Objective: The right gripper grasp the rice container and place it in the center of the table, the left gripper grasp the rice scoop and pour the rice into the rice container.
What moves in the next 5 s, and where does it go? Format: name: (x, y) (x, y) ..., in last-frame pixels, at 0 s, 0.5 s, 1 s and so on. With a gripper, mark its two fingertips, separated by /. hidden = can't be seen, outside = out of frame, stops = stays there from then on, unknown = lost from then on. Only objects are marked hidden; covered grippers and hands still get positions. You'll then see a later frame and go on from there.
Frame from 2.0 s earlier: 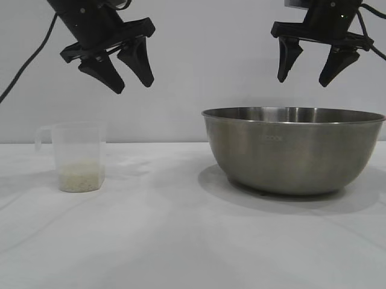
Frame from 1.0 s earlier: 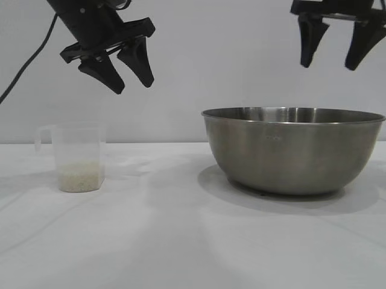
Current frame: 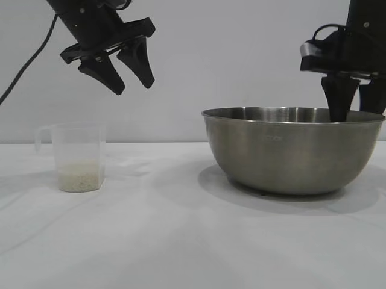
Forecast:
stainless steel bowl: (293, 148) (269, 148) (233, 150) (227, 150) stops
left gripper: (121, 93)/(150, 85) (121, 93)/(150, 85) (121, 93)/(150, 85) (121, 93)/(150, 85) (121, 92)/(150, 84) (121, 92)/(150, 84) (121, 92)/(150, 84) (121, 92)/(150, 84) (121, 92)/(150, 84) (117, 94)/(146, 87) (76, 74)/(109, 69)
right gripper: (338, 126)/(372, 128) (335, 133)/(342, 134) (305, 134)/(312, 135) (277, 133)/(320, 142) (301, 97)/(352, 102) (368, 33)/(385, 39) outside outside outside outside outside

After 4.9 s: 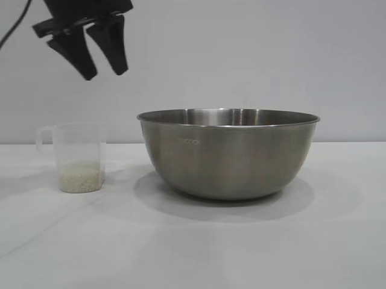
left gripper: (90, 78)/(122, 73) (33, 62)/(72, 57) outside outside outside outside outside outside outside (29, 148)/(25, 122) (44, 150)/(41, 127)

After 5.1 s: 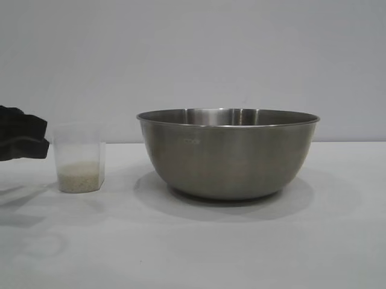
clear plastic measuring cup: (78, 156) (83, 157) (89, 155) (103, 119) (137, 57) (163, 49) (184, 67) (193, 71) (201, 73) (201, 70) (202, 68)
left gripper: (47, 150)/(45, 128) (61, 150)/(64, 134) (68, 142)/(75, 132) (80, 104)/(85, 99) (116, 45)/(120, 31) (156, 16)/(159, 11) (194, 32)/(198, 24) (206, 37)/(213, 28) (217, 42)/(225, 33) (218, 50)/(227, 41) (220, 51)/(229, 42)

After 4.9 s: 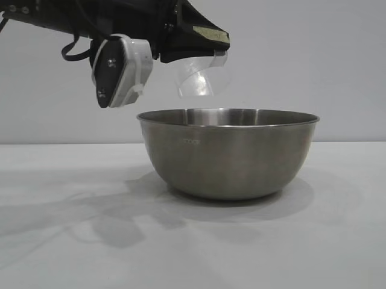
clear plastic measuring cup: (201, 69) (204, 66) (190, 38) (153, 31) (111, 64) (90, 102) (91, 132) (91, 148) (92, 154) stops
left gripper: (220, 52)/(229, 44) (221, 42)/(230, 33) (197, 11)/(199, 6) (152, 23)/(155, 18) (113, 52)/(115, 49) (94, 90)/(95, 87) (94, 124)/(93, 121) (93, 142)/(90, 138) (91, 150)/(63, 131) (72, 154)/(50, 131) (57, 144)/(36, 112)

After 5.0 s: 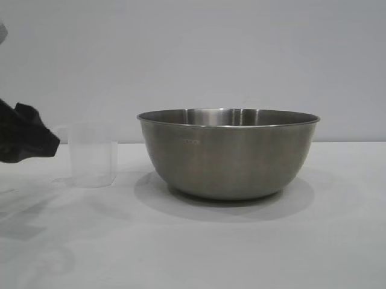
left gripper: (57, 149)/(37, 117) (59, 93)/(29, 51) (47, 89)/(12, 26) (12, 36)/(1, 3) outside outside outside outside outside outside outside

